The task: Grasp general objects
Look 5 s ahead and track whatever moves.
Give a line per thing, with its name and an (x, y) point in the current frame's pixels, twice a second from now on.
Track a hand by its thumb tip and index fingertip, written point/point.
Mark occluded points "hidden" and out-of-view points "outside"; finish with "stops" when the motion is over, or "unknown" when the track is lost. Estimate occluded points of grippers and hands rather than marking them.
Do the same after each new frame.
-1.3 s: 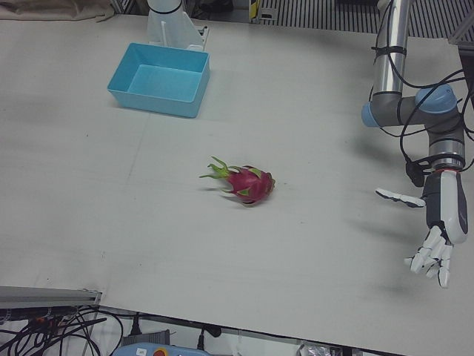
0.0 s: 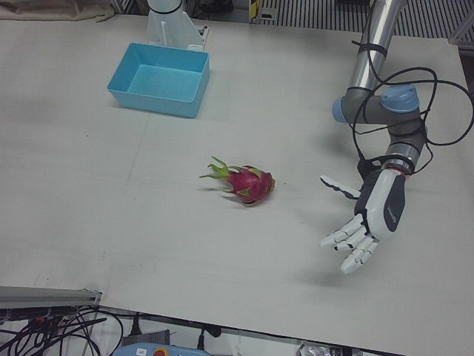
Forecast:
pink dragon fruit: (247, 183) (247, 183) (247, 183) (247, 183) (247, 183) (247, 183) (245, 181) (242, 177) (241, 171) (233, 165) (219, 157)
five-fingered robot hand: (321, 177)/(321, 244) (303, 171)/(289, 234) (284, 165)/(258, 224) (274, 163)/(242, 218) (271, 167)/(239, 216) (268, 170)/(236, 214) (264, 170)/(233, 212) (260, 169)/(231, 209) (257, 166)/(236, 196) (250, 161)/(231, 186) (240, 154)/(217, 179)

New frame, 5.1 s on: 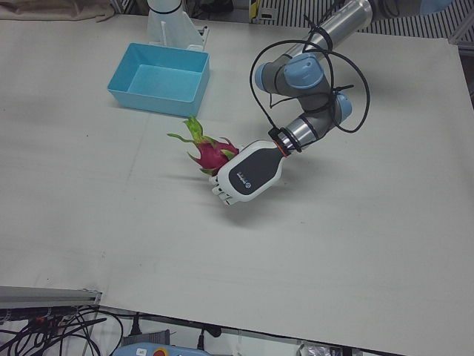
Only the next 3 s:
pink dragon fruit: (216, 156) (189, 110) (164, 69) (159, 56) (153, 46) (148, 36) (145, 31)
five-fingered robot hand: (238, 153)/(214, 177) (210, 111)/(182, 130) (185, 74)/(154, 88) (180, 63)/(147, 76) (178, 51)/(131, 68) (175, 39)/(115, 61) (174, 33)/(107, 58)

